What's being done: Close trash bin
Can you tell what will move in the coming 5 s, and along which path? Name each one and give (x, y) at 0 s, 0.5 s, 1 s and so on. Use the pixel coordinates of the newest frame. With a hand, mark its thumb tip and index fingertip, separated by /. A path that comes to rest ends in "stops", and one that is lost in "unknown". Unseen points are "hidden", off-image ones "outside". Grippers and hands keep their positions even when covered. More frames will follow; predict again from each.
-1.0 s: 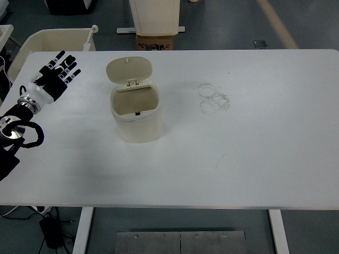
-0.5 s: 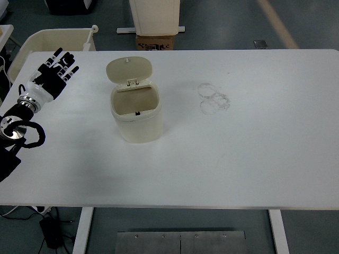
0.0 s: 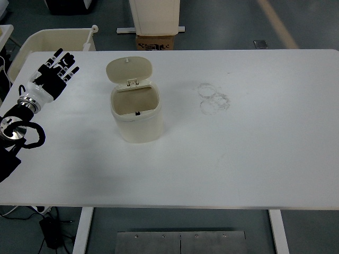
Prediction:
left robot hand: (73, 56)/(61, 49) (73, 57)/(62, 50) (73, 57)/(62, 50) (73, 57)/(62, 50) (73, 57)/(61, 50) (71, 55)/(59, 49) (73, 56)/(60, 49) (78, 51)/(58, 40) (87, 35)/(68, 17) (96, 29)/(86, 3) (108, 56)/(111, 17)

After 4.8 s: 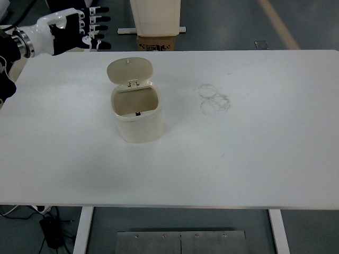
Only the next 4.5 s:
cream trash bin lid: (129, 70) (129, 70) (129, 70) (130, 75) (133, 86) (134, 93) (135, 97) stops
left robot hand: (110, 47)/(109, 10) (106, 70)/(114, 28) (108, 77)/(127, 31) (117, 103)/(145, 59) (116, 120)/(146, 80) (118, 132)/(149, 93) (119, 139)/(150, 100) (118, 131)/(150, 92) (115, 66)/(129, 32) (101, 21)/(92, 0)

